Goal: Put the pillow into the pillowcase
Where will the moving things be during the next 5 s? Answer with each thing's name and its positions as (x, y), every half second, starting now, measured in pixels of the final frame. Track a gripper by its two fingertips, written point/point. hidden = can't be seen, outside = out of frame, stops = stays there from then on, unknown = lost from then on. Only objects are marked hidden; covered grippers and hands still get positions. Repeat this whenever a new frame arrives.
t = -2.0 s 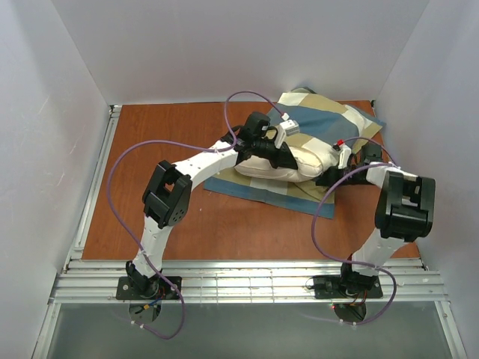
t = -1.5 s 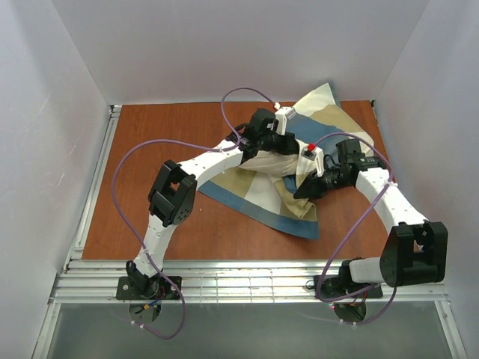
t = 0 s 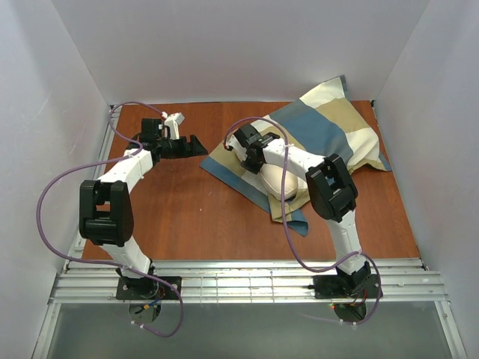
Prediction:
cream pillow: (293, 157) (295, 159) (298, 160) (301, 162) (294, 157) (287, 151) (281, 146) (276, 148) (274, 151) (273, 149) (273, 155)
blue, tan and white checked pillowcase: (301, 152) (297, 159) (294, 166) (291, 173) (283, 175) (274, 177) (267, 178) (268, 176) (266, 182) (264, 182) (259, 187)
left gripper: (207, 152)/(208, 155) (220, 160)/(220, 163) (233, 168)/(232, 171) (246, 176)/(244, 180) (251, 183)/(246, 186) (256, 189)/(248, 193) (262, 194)/(253, 198) (278, 191)/(272, 199) (278, 203)/(272, 212) (288, 202)/(284, 210) (269, 221)/(265, 226)
right gripper: (246, 166)/(254, 174) (258, 165)/(264, 171) (269, 164)/(274, 169) (281, 162)/(283, 166) (276, 156)/(279, 160) (271, 150)/(273, 153) (266, 144)/(268, 147) (264, 145)/(266, 148) (263, 148)/(265, 151) (261, 142)/(263, 145) (264, 149)/(267, 152)

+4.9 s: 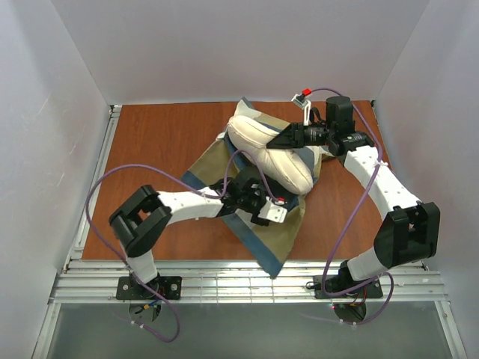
cream pillow: (273, 153) (273, 172) (279, 186) (280, 190) (283, 192) (287, 195) (291, 198) (292, 198) (293, 198) stops
blue, tan and white checked pillowcase: (259, 186) (256, 195) (263, 202) (280, 202) (289, 204) (293, 207) (298, 209) (299, 209) stops
left gripper: (271, 221)/(266, 226) (259, 223)/(254, 228) (248, 228)/(243, 232) (237, 220)/(233, 225) (240, 214)/(235, 221) (253, 210)/(246, 219) (265, 205)/(256, 217) (267, 206)/(257, 218) (262, 211)/(252, 222) (255, 214)/(246, 227) (262, 214)/(251, 227)
right gripper: (266, 145)/(268, 148) (257, 171)/(260, 175) (253, 186)/(257, 191) (254, 187)/(265, 195) (257, 189)/(270, 197) (260, 192)/(273, 199) (264, 194)/(276, 200) (266, 195)/(278, 201) (266, 196)/(279, 201) (265, 198)/(269, 201) (268, 198)/(275, 202)

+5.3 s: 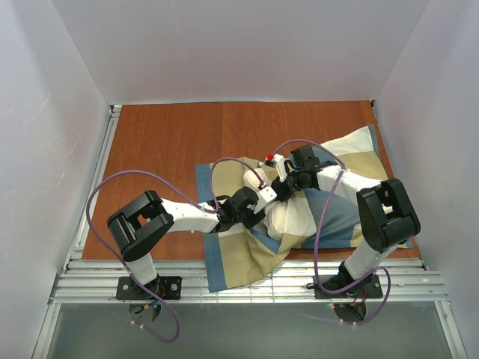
cream pillow: (296, 202) (296, 202) (296, 203) (294, 205) (291, 207) (290, 206) (290, 205) (286, 205) stops
left gripper: (266, 215)/(254, 227) (257, 195)/(249, 204) (248, 175)/(244, 181) (244, 165)/(241, 170) (242, 157)/(240, 161) (250, 163)/(247, 166) (259, 172)/(257, 175) (246, 169)/(244, 172) (233, 187)/(231, 191) (250, 199)/(243, 205) (239, 195)/(232, 201)
right gripper: (269, 197)/(278, 202) (267, 199)/(274, 203) (265, 201)/(270, 204) (261, 202)/(270, 206) (257, 203)/(270, 208) (258, 193)/(267, 198) (260, 181)/(263, 184) (275, 185)/(278, 189) (317, 201)/(320, 206) (288, 196)/(291, 200) (272, 209)/(275, 212)

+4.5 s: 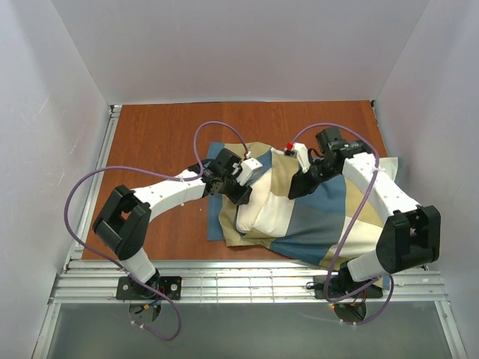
cream pillow: (286, 205) (284, 202) (281, 193) (280, 188) (280, 188) hidden hidden hidden hidden hidden hidden
blue, tan and white checked pillowcase: (302, 208) (301, 205) (296, 197) (293, 192) (295, 191) (298, 187) (294, 187) (290, 189) (287, 189) (285, 188) (275, 188)
left gripper: (250, 199)/(243, 205) (239, 195)/(232, 201) (243, 188)/(239, 192) (245, 182)/(242, 186) (242, 182)/(239, 185) (237, 182)/(234, 186) (249, 172)/(246, 175) (239, 161)/(237, 165) (219, 153)/(217, 157) (218, 138)/(216, 143) (195, 144)/(192, 148)
right gripper: (288, 196)/(291, 200) (272, 209)/(275, 212) (266, 196)/(269, 199) (253, 200)/(260, 204) (240, 212)/(251, 219) (240, 206)/(250, 213) (241, 207)/(251, 214) (271, 206)/(280, 214) (308, 200)/(317, 210) (352, 153)/(356, 158) (329, 167)/(332, 171)

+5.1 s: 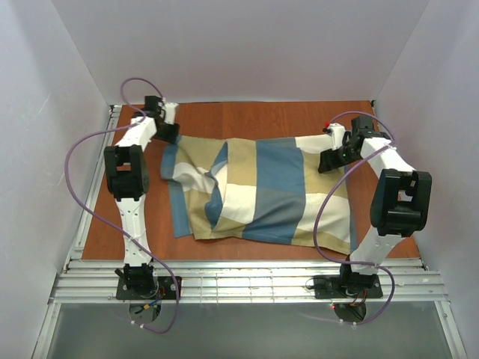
blue, tan and white checked pillowcase: (260, 191) (248, 191) (249, 180) (248, 149) (251, 139) (254, 136) (258, 132) (258, 141) (254, 168) (244, 168) (238, 162)
left gripper: (178, 139)/(174, 144) (182, 151)/(179, 155) (222, 170)/(219, 174) (206, 156)/(203, 159) (192, 148)/(190, 151) (182, 143)/(181, 147) (173, 139)/(172, 143) (152, 122)/(149, 131) (135, 135)/(130, 153) (159, 125)/(155, 133) (165, 119)/(162, 123)
right gripper: (318, 169)/(320, 174) (319, 175)/(321, 179) (313, 179)/(316, 183) (321, 175)/(324, 179) (325, 167)/(328, 171) (328, 159)/(331, 162) (330, 150)/(333, 154) (345, 148)/(349, 153) (352, 177)/(357, 185) (349, 136)/(355, 152) (336, 144)/(340, 151)

